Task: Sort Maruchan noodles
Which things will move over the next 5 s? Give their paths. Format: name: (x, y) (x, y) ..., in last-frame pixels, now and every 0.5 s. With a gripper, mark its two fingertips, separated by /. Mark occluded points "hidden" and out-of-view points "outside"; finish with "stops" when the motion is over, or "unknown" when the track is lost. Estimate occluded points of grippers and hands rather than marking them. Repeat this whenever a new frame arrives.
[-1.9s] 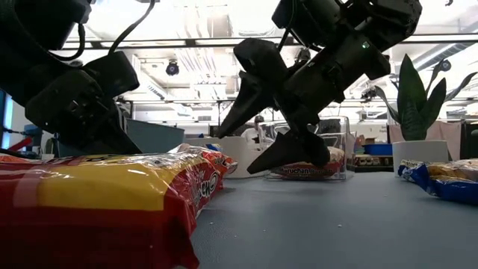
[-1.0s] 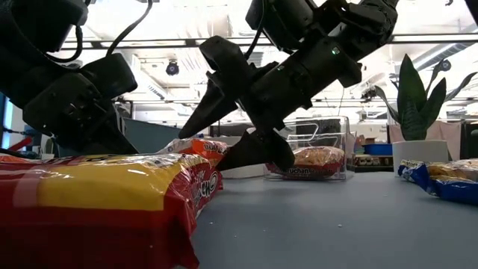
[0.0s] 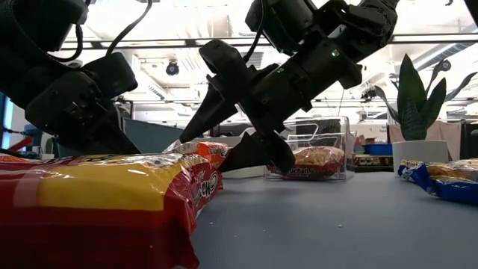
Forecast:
orange ramen packet: (184, 162) (184, 162) (181, 157) (176, 152) (167, 126) (150, 62) (141, 55) (130, 82) (129, 94) hidden hidden
robot's left gripper: (148, 167)/(148, 167) (149, 167)/(149, 167) (151, 158)/(151, 158) (142, 118)/(142, 118) (146, 51)/(146, 51) outside outside outside outside stops
robot's right gripper: (182, 141)/(209, 169) (187, 147)/(209, 170) (189, 149)/(204, 164) (185, 130)/(198, 143) (187, 123)/(187, 123) (157, 47)/(157, 47) (168, 43)/(168, 43) (139, 62)/(139, 62) (134, 80)/(134, 80) (137, 96)/(137, 96) (126, 99)/(133, 96)

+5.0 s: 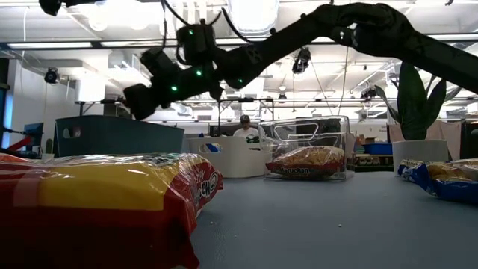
orange ramen packet: (22, 176) (22, 176) (22, 176) (22, 176) (22, 176) (22, 176) (31, 173) (40, 170) (49, 167) (54, 159) (56, 157)
robot's left gripper: outside outside (127, 12)/(127, 12) (54, 66)/(54, 66) outside outside outside outside outside outside outside
robot's right gripper: (126, 99)/(133, 96) (136, 69)/(141, 70) (194, 35)/(195, 41) (195, 36)/(198, 47) (167, 21)/(171, 33) (131, 55)/(141, 72) (102, 114)/(129, 139) (110, 129)/(138, 156) (105, 126)/(137, 156) (103, 121)/(136, 155) (93, 107)/(126, 146)

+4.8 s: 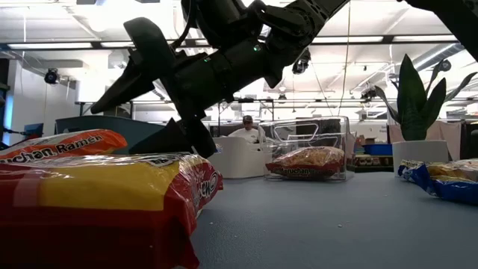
orange ramen packet: (55, 157) (56, 158) (54, 152) (55, 152) (56, 148) (64, 125) (124, 77) (177, 64) (172, 60) (163, 51) (159, 46)
robot's left gripper: outside outside outside outside outside outside outside (117, 11)/(115, 8) (135, 22)/(129, 7) (147, 33)/(144, 20) (154, 38)/(152, 31)
robot's right gripper: (96, 110)/(129, 148) (72, 116)/(105, 161) (27, 109)/(60, 158) (37, 127)/(57, 155) (41, 132)/(56, 152) (54, 98)/(64, 115) (152, 56)/(157, 66) (191, 51)/(195, 56) (187, 42)/(191, 45) (183, 31)/(185, 34) (181, 30)/(183, 33)

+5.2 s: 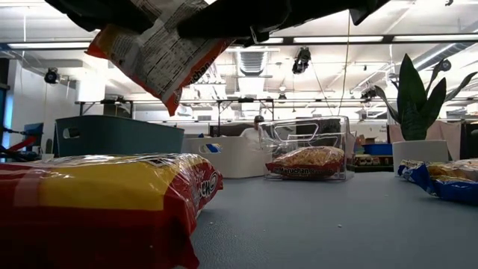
orange ramen packet: (160, 45) (161, 46) (152, 51) (137, 58) (122, 65) (114, 88) (108, 114) (104, 123) (100, 127) (97, 130) hidden
robot's left gripper: (154, 34)/(152, 29) (153, 36)/(151, 32) (149, 32)/(147, 28) (154, 44)/(154, 43) (122, 52)/(121, 55) (98, 94)/(102, 98) (102, 111)/(104, 116) (105, 113)/(108, 123) (103, 110)/(107, 122) (102, 107)/(105, 121) (110, 93)/(113, 106)
robot's right gripper: (180, 29)/(184, 33) (180, 25)/(185, 34) outside/(209, 7) outside outside/(251, 1) outside/(252, 4) outside/(254, 9) outside/(255, 11) stops

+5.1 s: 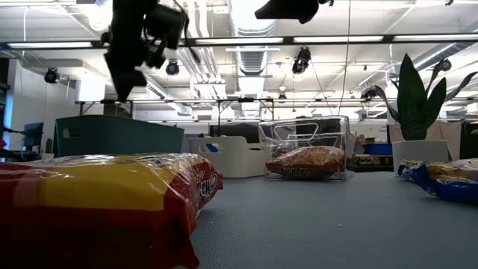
blue and yellow ramen packet: (453, 182) (453, 182) (453, 182) (453, 182) (453, 182) (453, 182) (453, 182) (453, 182) (319, 180) (209, 178) (192, 177)
robot's left gripper: (116, 89)/(120, 101) (160, 58)/(162, 58) (153, 45)/(138, 34) (164, 43)/(139, 38) (171, 30)/(165, 35) (171, 32)/(168, 37) (171, 32)/(168, 37) (171, 34)/(169, 37) (169, 39)/(167, 43) (171, 46)/(167, 48) (142, 124)/(131, 128)
robot's right gripper: outside/(256, 15) (264, 7)/(261, 25) outside/(259, 23) (250, 13)/(257, 41) (287, 20)/(302, 61) outside outside (322, 73)/(322, 73) outside (333, 83)/(333, 83) (276, 110)/(278, 112)

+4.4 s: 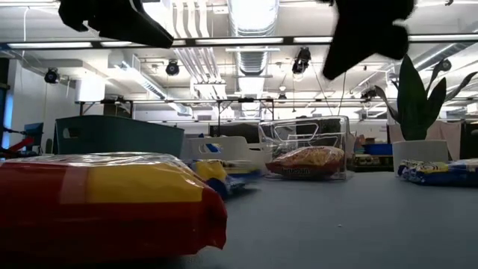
blue and yellow ramen packet: (212, 178) (195, 177) (188, 177) (189, 177) (190, 177) (184, 166) (179, 168) (174, 175) stops
robot's left gripper: (172, 40)/(170, 43) (142, 113)/(131, 116) (135, 167)/(129, 172) (128, 186)/(126, 188) (143, 157)/(140, 159) (141, 171)/(139, 174) (130, 183)/(128, 186) (133, 148)/(130, 150) (138, 164)/(135, 166) (131, 173)/(129, 175) (121, 184)/(119, 186)
robot's right gripper: (327, 78)/(327, 78) (296, 114)/(296, 114) (227, 103)/(240, 118) (214, 124)/(241, 149) (217, 114)/(244, 144) (206, 143)/(238, 171) (178, 131)/(210, 166) (192, 131)/(222, 161) (197, 136)/(228, 168) stops

